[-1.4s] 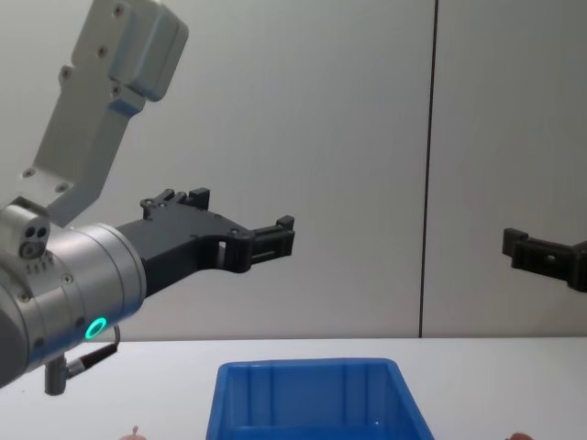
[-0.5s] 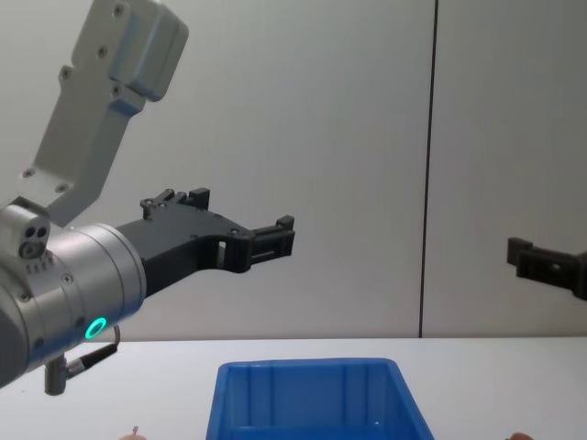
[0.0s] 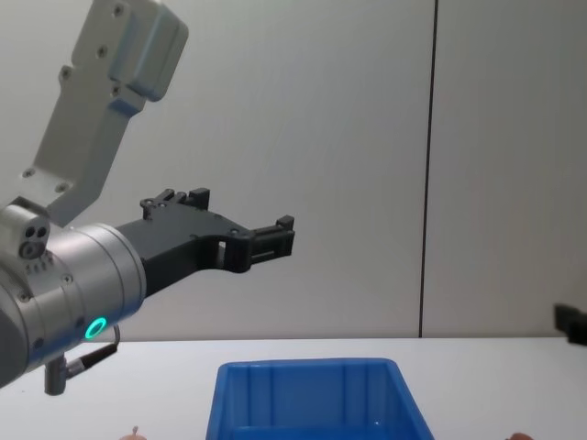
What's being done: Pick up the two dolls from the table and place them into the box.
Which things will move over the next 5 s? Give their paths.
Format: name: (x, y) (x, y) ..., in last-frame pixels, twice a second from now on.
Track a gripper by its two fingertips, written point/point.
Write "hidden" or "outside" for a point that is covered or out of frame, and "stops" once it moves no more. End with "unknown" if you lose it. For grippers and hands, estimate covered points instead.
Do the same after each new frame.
robot's right gripper: (565, 329)/outside outside outside outside outside outside (534, 361)/(552, 351) (414, 364)/(426, 354) (315, 400)/(346, 368) (315, 393)/(370, 344) (403, 393)/(460, 351)

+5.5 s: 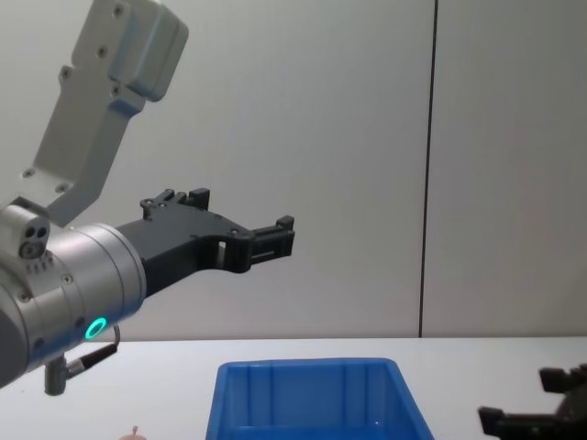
brown toy animal: hidden hidden (522, 437) (524, 426) (474, 365) (374, 356) hidden hidden hidden hidden hidden
robot's left gripper: (204, 197)/(282, 224) (204, 197)/(282, 224) (204, 197)/(282, 224) (204, 197)/(282, 224) (204, 197)/(282, 224) (204, 197)/(282, 224) (204, 197)/(282, 225) (204, 197)/(282, 224) (200, 204)/(278, 232) (150, 260)/(232, 287) (94, 351)/(181, 375)
robot's right gripper: (488, 428)/(545, 389) outside/(579, 438) outside outside (482, 364)/(506, 348) (368, 318)/(397, 298) (323, 341)/(378, 301) (407, 344)/(462, 306) (472, 362)/(525, 326) (493, 368)/(546, 331) (499, 369)/(552, 332)

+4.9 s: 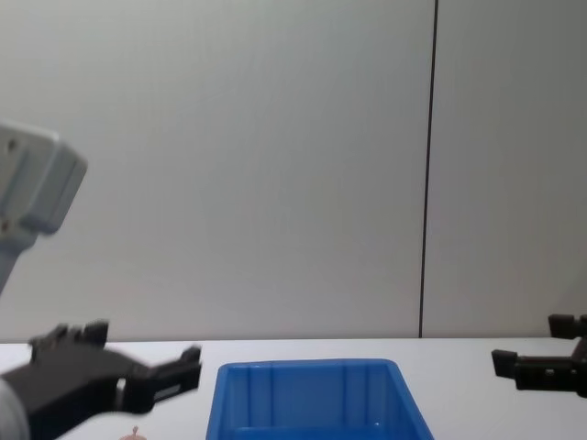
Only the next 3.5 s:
pink toy pig: (133, 437) (133, 437) (133, 437) (133, 437) (140, 433) (164, 376) (206, 322) (274, 414)
robot's left gripper: (102, 333)/(188, 358) (81, 405)/(166, 429) outside outside outside (117, 398)/(147, 409) (192, 291)/(222, 302) (245, 239)/(303, 261)

